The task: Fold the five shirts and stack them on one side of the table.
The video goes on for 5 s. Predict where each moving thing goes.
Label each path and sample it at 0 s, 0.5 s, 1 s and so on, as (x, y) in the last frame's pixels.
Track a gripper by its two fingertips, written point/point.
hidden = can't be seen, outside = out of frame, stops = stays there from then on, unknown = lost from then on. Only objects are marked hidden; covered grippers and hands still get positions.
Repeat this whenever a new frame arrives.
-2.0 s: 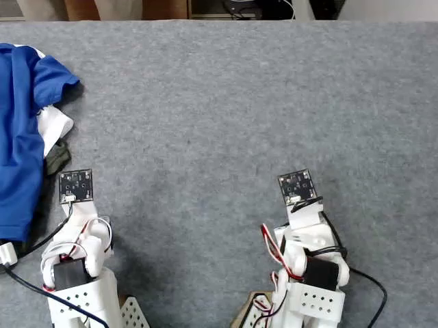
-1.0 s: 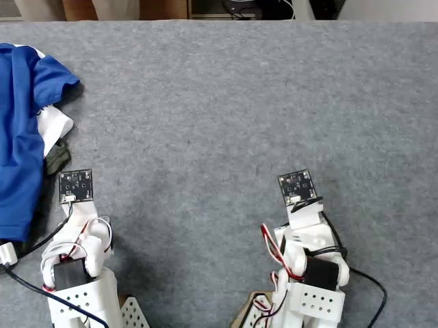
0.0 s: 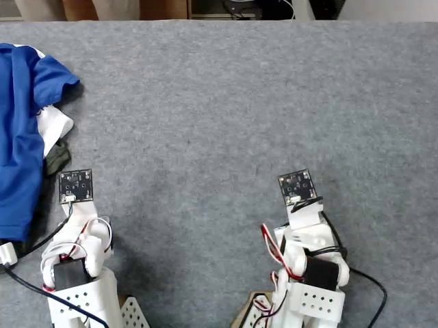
left gripper: (83, 222)/(92, 222) (83, 222)/(92, 222) (83, 222)/(92, 222) (83, 222)/(92, 222) (83, 222)/(92, 222) (83, 222)/(92, 222) (83, 222)/(92, 222) (83, 222)/(92, 222) (83, 222)/(92, 222) (83, 222)/(92, 222) (63, 227)/(71, 225)

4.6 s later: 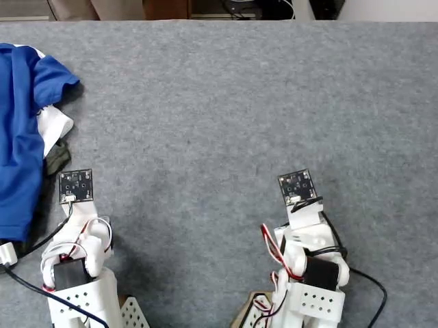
blue shirt with bear print: (23, 133) (23, 133) (23, 133) (23, 133) (23, 133) (23, 133) (23, 133) (23, 133) (23, 133) (28, 121) (48, 137)
left gripper: (83, 222)/(92, 222) (58, 228)/(66, 225) (37, 226)/(46, 222) (23, 215)/(34, 209) (9, 204)/(21, 196) (3, 209)/(22, 201) (6, 227)/(36, 222) (12, 230)/(38, 224) (19, 225)/(29, 222) (40, 179)/(47, 178) (113, 204)/(143, 210)
right gripper: (296, 224)/(304, 223) (299, 223)/(307, 221) (298, 212)/(306, 210) (291, 186)/(299, 184) (284, 159)/(292, 158) (281, 151)/(289, 149) (281, 157)/(289, 156) (281, 157)/(289, 156) (281, 157)/(289, 156) (297, 162)/(305, 161) (351, 173)/(359, 174)

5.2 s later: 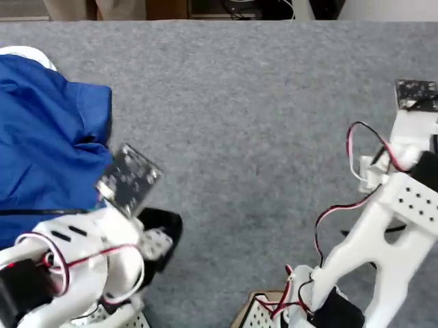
blue shirt with bear print: (52, 150) (52, 150) (52, 150) (52, 150) (52, 149) (53, 142) (75, 133) (123, 156) (163, 191) (171, 202) (171, 202)
white shirt: (34, 101) (34, 101) (34, 101) (34, 101) (34, 101) (34, 101) hidden hidden (141, 116) (145, 122) (145, 124)
teal shirt: hidden hidden hidden hidden hidden (14, 191) (15, 188) (31, 172) (46, 158) stops
left gripper: (133, 222)/(179, 219) (81, 195)/(121, 184) (36, 171)/(70, 153) (13, 154)/(45, 133) (11, 146)/(30, 133) (21, 132)/(27, 128) (82, 115)/(90, 113) (159, 160)/(166, 161) (197, 210)/(213, 213) (185, 186)/(217, 188) (160, 129)/(197, 125)
right gripper: (374, 183)/(382, 184) (355, 183)/(363, 182) (325, 177)/(332, 174) (286, 160)/(293, 156) (270, 150)/(276, 146) (270, 150)/(276, 146) (292, 142)/(299, 139) (328, 141)/(336, 139) (349, 145)/(357, 143) (336, 145)/(345, 143) (305, 144)/(313, 141)

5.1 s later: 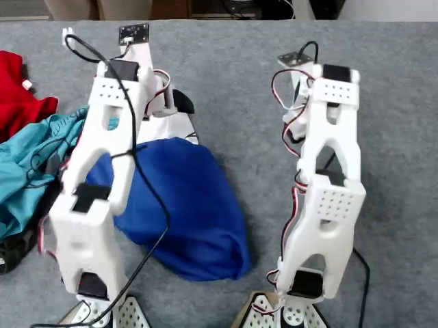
blue shirt with bear print: (171, 202) (171, 202) (172, 196) (175, 197) (175, 197) (175, 197) (175, 197) (175, 197) (175, 197) (175, 197) (178, 196)
white shirt: (145, 124) (145, 124) (134, 113) (75, 102) (45, 123) (30, 130) (40, 141) stops
left gripper: (155, 118)/(193, 112) (157, 122)/(166, 122) (126, 83)/(133, 82) (24, 55)/(31, 50) outside outside outside outside outside outside outside
right gripper: (298, 143)/(307, 141) (298, 137)/(307, 134) (298, 137)/(307, 134) (298, 138)/(306, 135) (298, 138)/(306, 135) (298, 138)/(306, 135) (274, 139)/(281, 136) (203, 164)/(214, 154) (132, 188)/(148, 171) (121, 198)/(134, 187) (142, 165)/(149, 160)

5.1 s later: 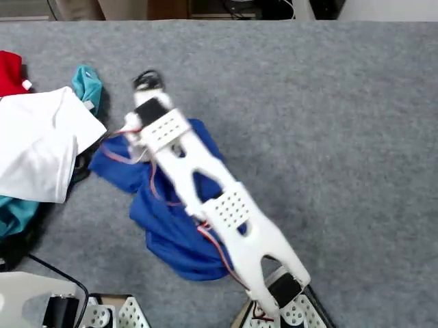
blue shirt with bear print: (179, 195) (209, 195) (234, 196) (266, 209) (279, 214) (284, 216) (284, 216) (284, 216) (284, 216) (284, 216) (287, 201)
left gripper: outside outside (34, 182)/(44, 179) (144, 181)/(152, 182) (119, 188)/(128, 188) (73, 198)/(81, 195) (43, 213)/(51, 209) (45, 216)/(53, 212) (45, 216)/(52, 212) (44, 216)/(52, 212) (56, 208)/(64, 204)
right gripper: (146, 156)/(153, 152) (223, 130)/(231, 128) (324, 173)/(331, 175) (389, 215)/(395, 220) (370, 188)/(381, 195) (272, 149)/(289, 149) (184, 145)/(207, 140) (175, 152)/(204, 144) (182, 151)/(202, 146) (189, 150)/(200, 147) (225, 115)/(233, 113)

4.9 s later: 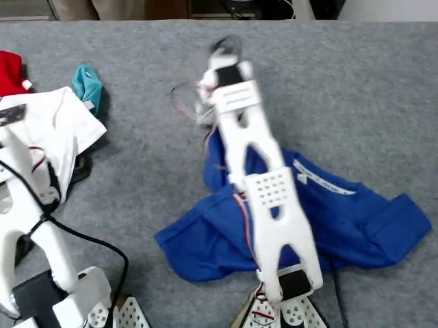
blue shirt with bear print: (286, 215) (289, 147) (301, 133) (305, 155) (309, 178) (300, 179) (291, 181) (260, 174) (258, 173) stops
left gripper: (49, 210)/(57, 206) (85, 197)/(94, 195) (94, 159)/(114, 157) (146, 165)/(167, 164) (197, 171)/(220, 171) (194, 184)/(204, 186) (160, 195)/(168, 198) (114, 216)/(123, 217) (144, 143)/(175, 141) (173, 128)/(201, 127) (203, 135)/(218, 136)
right gripper: (214, 130)/(221, 128) (272, 55)/(281, 52) (355, 5)/(371, 3) (376, 53)/(388, 54) (398, 101)/(405, 105) (356, 94)/(363, 98) (352, 90)/(359, 94) (344, 83)/(350, 87) (341, 88)/(348, 92) (338, 88)/(345, 92) (335, 87)/(342, 92)

